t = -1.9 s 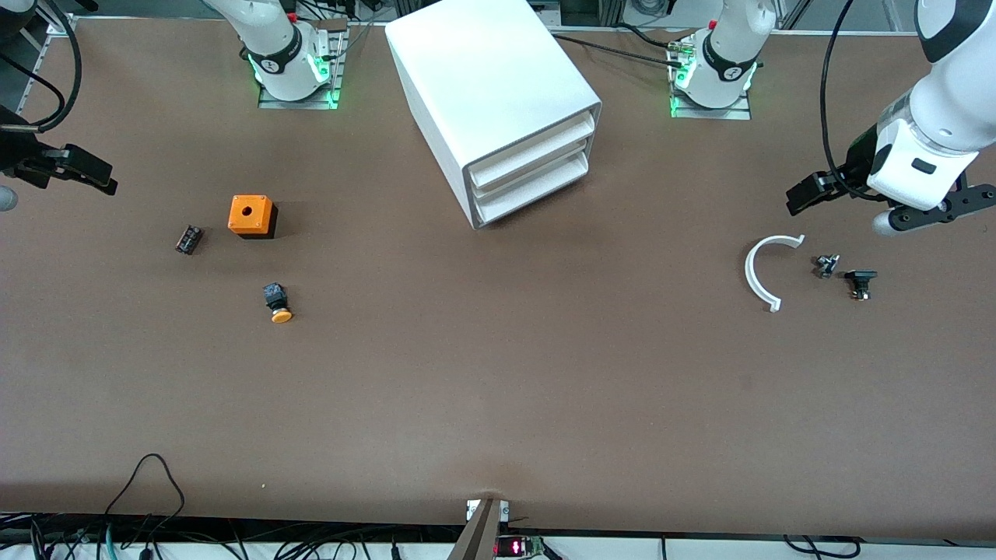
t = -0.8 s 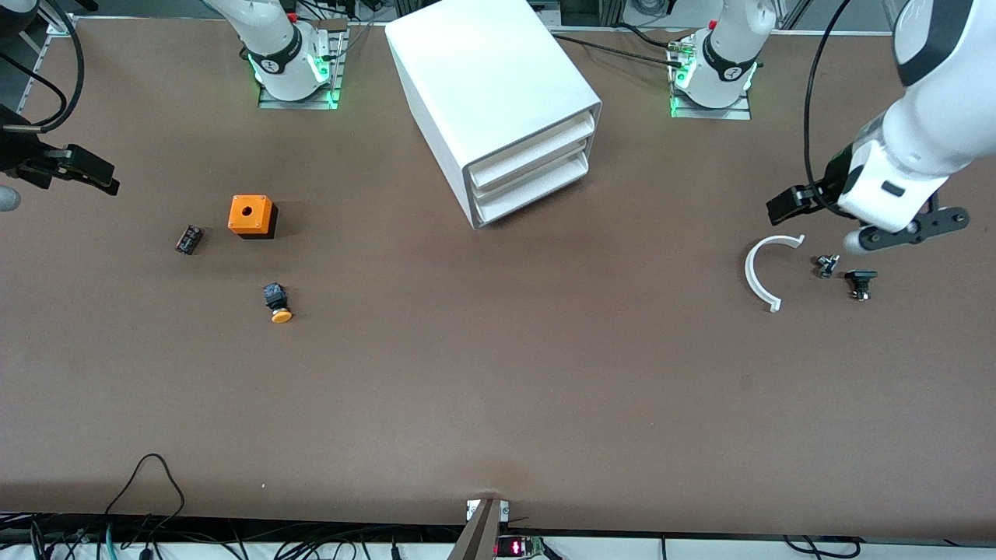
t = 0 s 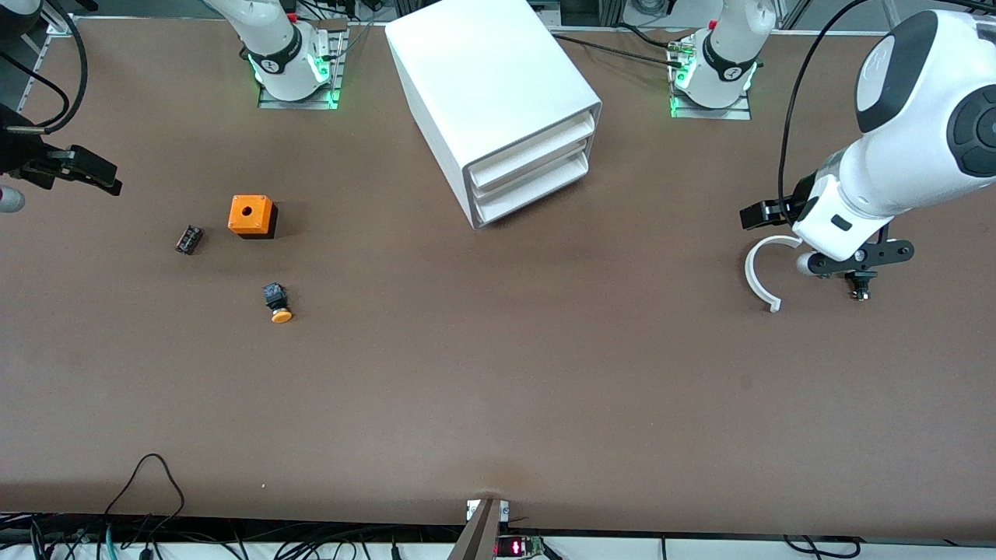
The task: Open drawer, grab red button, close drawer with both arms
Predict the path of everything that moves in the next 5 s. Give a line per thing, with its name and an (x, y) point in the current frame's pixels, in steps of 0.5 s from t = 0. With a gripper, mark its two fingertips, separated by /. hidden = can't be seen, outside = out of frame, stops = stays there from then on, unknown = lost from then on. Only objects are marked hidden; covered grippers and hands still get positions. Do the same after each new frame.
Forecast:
white drawer: (509, 143) (509, 143) (509, 143) (509, 143) (509, 143) (510, 146) (513, 149) (515, 152) (534, 177) (550, 199) (552, 204)
red push button: hidden hidden hidden hidden hidden hidden hidden (514, 171) (532, 198) (548, 222) (551, 227)
robot's left gripper: (749, 223)/(805, 213) (747, 208)/(804, 207) (683, 201)/(727, 208) (603, 187)/(636, 191) (560, 164)/(590, 169) (548, 152)/(573, 157) (541, 149)/(562, 153) (544, 158)/(556, 161) (578, 203)/(586, 205) (589, 225)/(603, 228) (634, 269)/(662, 272)
robot's right gripper: (54, 184)/(116, 190) (60, 186)/(122, 191) (73, 199)/(133, 204) (80, 198)/(139, 201) (117, 210)/(173, 209) (174, 231)/(227, 223) (218, 246)/(269, 227) (249, 251)/(296, 220) (290, 248)/(331, 209) (382, 237)/(410, 191) (429, 231)/(449, 185)

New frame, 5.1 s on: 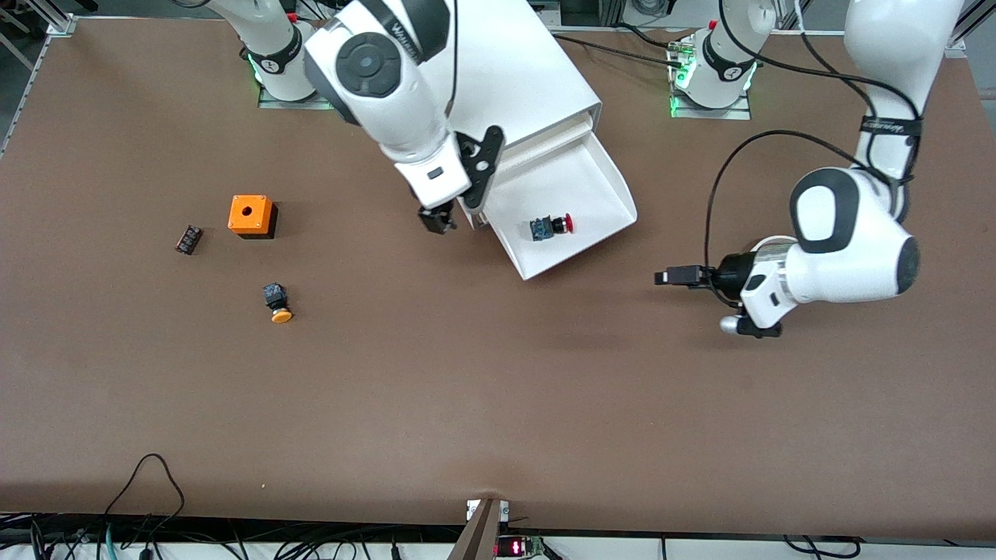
red push button: (551, 227) (551, 227) (551, 227) (551, 227) (551, 227) (551, 227) (551, 228) (546, 236) (520, 261) (432, 308) (336, 325)
robot's left gripper: (658, 280)/(689, 285) (754, 255)/(801, 270) (822, 206)/(881, 217) (826, 208)/(889, 219) stops
robot's right gripper: (452, 226)/(469, 179) (516, 217)/(524, 172) (540, 225)/(540, 183) (539, 240)/(536, 200) (541, 245)/(537, 206) (542, 244)/(539, 213) (542, 243)/(539, 225) (545, 245)/(543, 228) (520, 265)/(524, 246) (404, 327)/(419, 306) (312, 324)/(332, 310)

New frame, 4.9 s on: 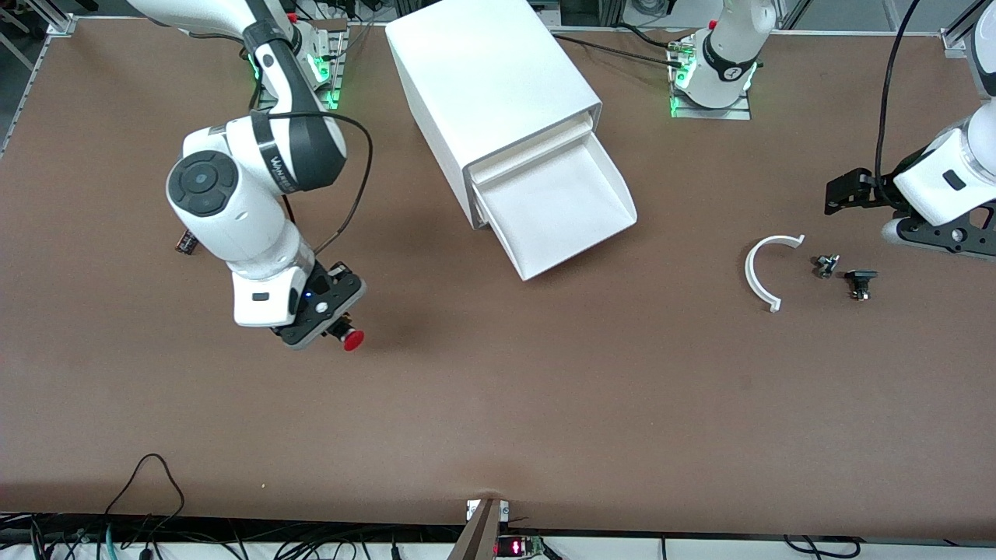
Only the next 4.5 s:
white drawer: (552, 204) (552, 204) (552, 204) (552, 204) (544, 193) (518, 158) (510, 144) stops
red push button: (342, 330) (319, 312) (313, 299) (317, 292) stops
robot's left gripper: (829, 209)/(891, 220) (806, 206)/(868, 220) (659, 234)/(712, 237) (608, 268)/(653, 264) (581, 255)/(624, 249) (541, 212)/(580, 203) (525, 179)/(566, 174) (572, 229)/(614, 223) (707, 236)/(757, 238) (773, 184)/(836, 185)
robot's right gripper: (322, 332)/(341, 316) (300, 303)/(321, 297) (300, 290)/(318, 287) (294, 289)/(325, 285) (270, 294)/(316, 289) (220, 273)/(274, 269) (120, 246)/(178, 248) (50, 225)/(112, 228) (51, 196)/(113, 199) (57, 191)/(117, 194)

